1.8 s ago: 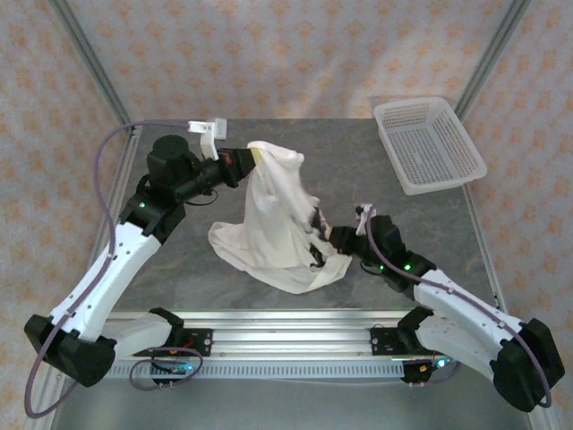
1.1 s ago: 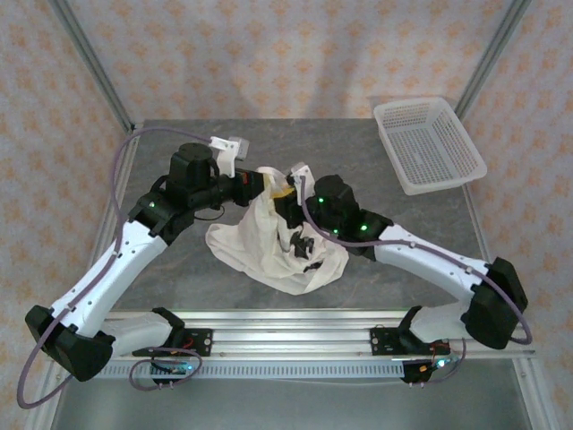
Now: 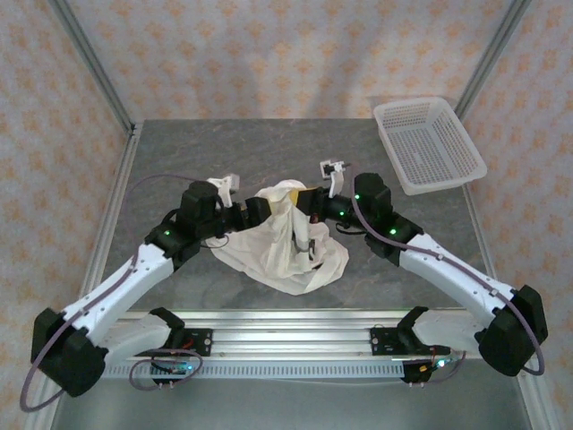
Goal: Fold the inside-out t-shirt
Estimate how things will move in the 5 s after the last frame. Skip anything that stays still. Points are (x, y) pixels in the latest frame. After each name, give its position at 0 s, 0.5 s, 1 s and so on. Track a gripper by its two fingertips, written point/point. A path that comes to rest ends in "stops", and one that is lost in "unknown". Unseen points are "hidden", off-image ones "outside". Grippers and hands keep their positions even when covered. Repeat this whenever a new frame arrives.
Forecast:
robot's left gripper: (254, 212)/(271, 206) (264, 190)/(264, 190) (264, 187)/(264, 187) (262, 196)/(262, 196) (229, 198)/(243, 199) (240, 208)/(256, 211) (256, 211)/(256, 211) (247, 192)/(247, 192) (248, 194)/(248, 194) (242, 197)/(242, 197) (228, 211)/(235, 210)
robot's right gripper: (293, 194)/(293, 194) (303, 203)/(303, 203) (289, 222)/(304, 214) (275, 207)/(275, 207) (288, 197)/(288, 197) (281, 202)/(281, 202) (282, 201)/(282, 201) (301, 253)/(307, 250) (280, 207)/(290, 199) (271, 205)/(271, 205) (300, 185)/(300, 185)

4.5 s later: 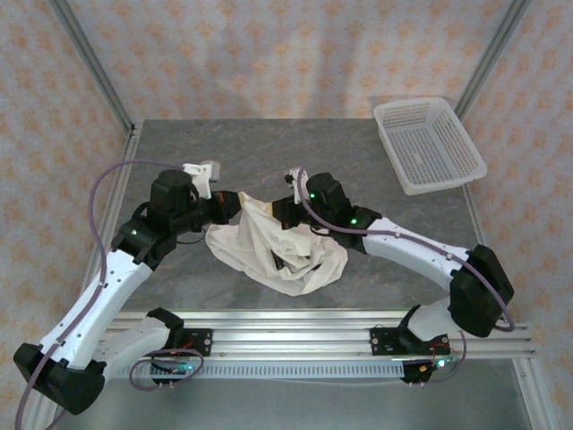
white t-shirt with black print: (278, 248) (281, 244) (281, 245) (280, 247) (280, 248) (278, 247) (276, 246) (273, 245) (275, 245) (263, 240) (255, 239)
robot's left gripper: (242, 197)/(242, 197) (228, 211)/(235, 211) (246, 203)/(264, 211) (259, 213)/(276, 224) (255, 203)/(255, 203) (257, 203)/(257, 203) (254, 203)/(254, 203) (252, 201)/(252, 201) (247, 201)/(247, 201) (242, 200)/(243, 200) (143, 229)/(168, 213)
robot's right gripper: (271, 205)/(271, 205) (300, 185)/(300, 185) (292, 197)/(292, 197) (287, 202)/(287, 202) (304, 215)/(304, 215) (291, 231)/(304, 220) (246, 235)/(261, 220) (239, 231)/(264, 212) (279, 209)/(294, 204) (310, 219)/(322, 216) (308, 223)/(329, 220)

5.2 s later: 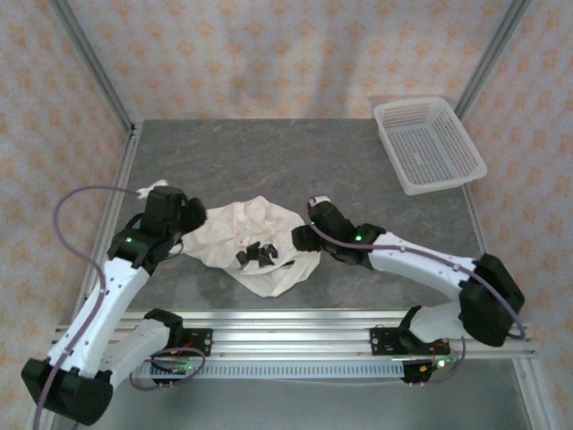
white t-shirt with black print: (254, 242) (254, 244) (256, 245) (257, 245) (258, 246) (266, 252) (282, 261) stops
robot's left gripper: (173, 219)/(196, 208) (253, 225)/(275, 226) (268, 211)/(268, 211) (258, 195)/(258, 195) (245, 204)/(245, 204) (204, 211)/(212, 210) (228, 213)/(246, 215) (275, 229)/(281, 232) (284, 218)/(285, 218) stops
robot's right gripper: (298, 234)/(319, 230) (291, 242)/(310, 239) (307, 253)/(309, 252) (293, 234)/(309, 227) (265, 223)/(274, 214) (286, 223)/(286, 223) (290, 215)/(291, 215) (293, 214)/(293, 214) (313, 218)/(322, 216) (298, 234)/(309, 234) (296, 225)/(297, 225)

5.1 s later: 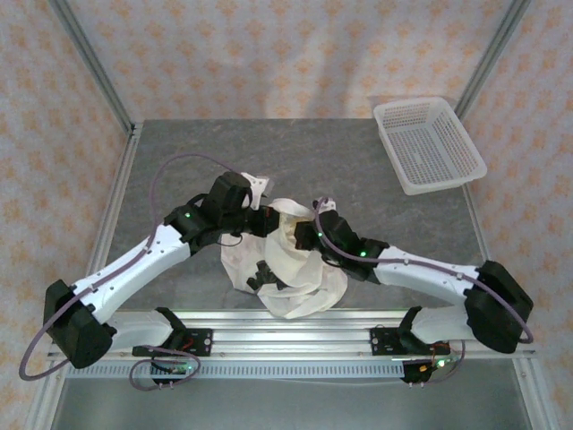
robot's left gripper: (279, 218)/(280, 218) (241, 221)/(258, 222) (249, 219)/(259, 222) (277, 229)/(293, 237) (276, 208)/(276, 208) (273, 211)/(273, 211) (273, 213)/(273, 213) (256, 209)/(256, 209) (247, 211)/(258, 214) (275, 241)/(285, 243) (260, 224)/(260, 224)
robot's right gripper: (298, 225)/(298, 225) (299, 212)/(299, 212) (299, 211)/(299, 211) (298, 211)/(298, 211) (317, 209)/(317, 209) (327, 234)/(336, 235) (282, 245)/(301, 234) (296, 230)/(296, 230) (299, 228)/(299, 228) (298, 229)/(298, 229) (320, 251)/(322, 251)

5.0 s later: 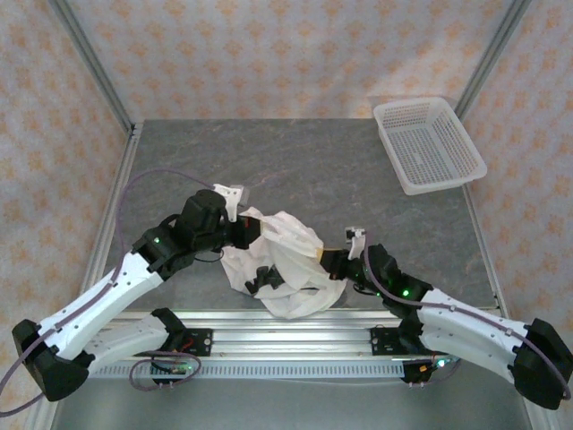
robot's left gripper: (260, 224)/(260, 224) (256, 231)/(256, 231) (256, 231)/(256, 231) (249, 231)/(249, 231) (249, 231)/(249, 231) (236, 225)/(236, 225) (231, 224)/(248, 230) (254, 219)/(268, 228) (289, 203)/(289, 203) (298, 206)/(298, 206) (297, 207)/(297, 207)
robot's right gripper: (320, 251)/(322, 251) (287, 232)/(299, 219) (261, 239)/(270, 224) (274, 225)/(284, 213) (278, 233)/(292, 218) (283, 215)/(284, 215) (279, 214)/(280, 214) (279, 214)/(279, 214) (306, 216)/(313, 214) (319, 229)/(334, 217) (299, 218)/(313, 209)

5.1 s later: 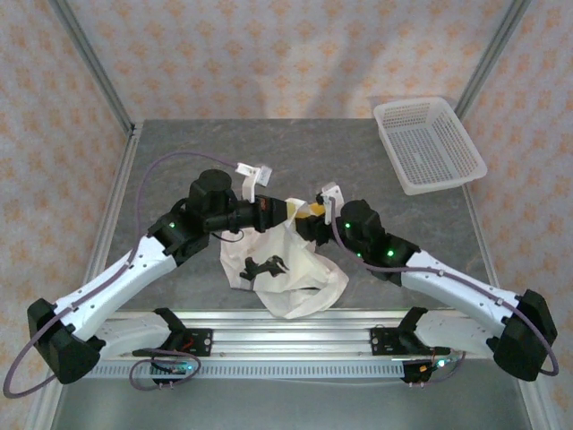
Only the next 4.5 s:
white t-shirt with black print: (282, 262) (287, 258) (292, 254) (294, 255) (292, 261) stops
robot's left gripper: (294, 207)/(294, 207) (282, 208)/(282, 208) (287, 210)/(287, 210) (317, 246)/(329, 251) (288, 224)/(303, 230) (274, 228)/(290, 235) (268, 230)/(284, 236) stops
robot's right gripper: (297, 215)/(312, 207) (323, 202)/(323, 202) (324, 195)/(324, 195) (339, 193)/(343, 193) (369, 221)/(380, 224) (347, 232)/(357, 231) (347, 245)/(359, 240) (354, 237)/(355, 237) (359, 230)/(359, 230) (352, 239)/(361, 233)

